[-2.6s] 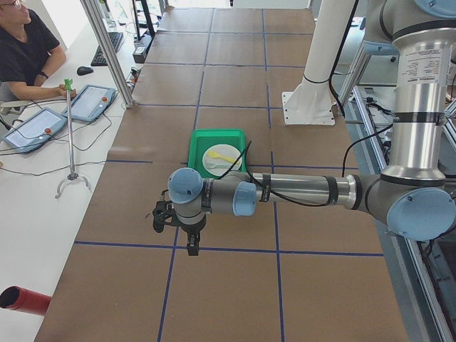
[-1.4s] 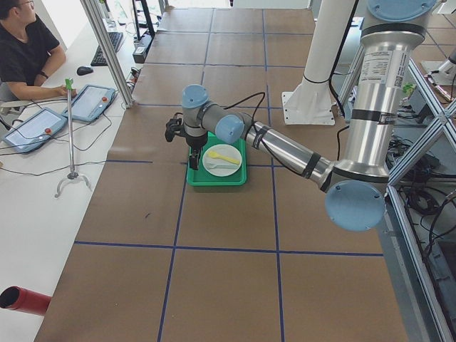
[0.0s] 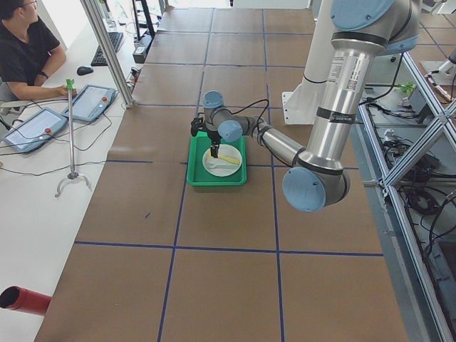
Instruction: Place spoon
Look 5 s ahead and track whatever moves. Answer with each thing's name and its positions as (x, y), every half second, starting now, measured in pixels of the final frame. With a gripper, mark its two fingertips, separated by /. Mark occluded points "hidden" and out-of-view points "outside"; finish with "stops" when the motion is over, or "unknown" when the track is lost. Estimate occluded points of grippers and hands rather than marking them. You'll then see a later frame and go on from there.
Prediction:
yellow plastic spoon: (222, 157) (222, 157) (222, 157) (222, 157) (222, 156) (223, 151) (224, 146) (217, 137) (218, 137) (221, 137) (224, 138)
black robot gripper: (214, 157)/(214, 154) (217, 161)/(218, 157) (218, 161)/(219, 157) (218, 162)/(219, 157) (219, 161)/(220, 156) (221, 154)/(221, 151) (222, 148)/(222, 145) (214, 139)/(215, 136) (217, 139)/(217, 136) (220, 139)/(220, 136) (222, 140)/(222, 137)

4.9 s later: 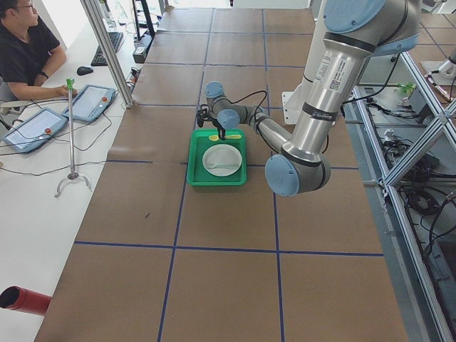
black robot gripper: (222, 140)/(222, 137) (221, 140)/(221, 137) (219, 140)/(220, 137) (214, 138)/(215, 134) (199, 129)/(200, 125) (172, 160)/(174, 156) (170, 236)/(173, 231) (184, 256)/(186, 251) (190, 260)/(191, 255) stops

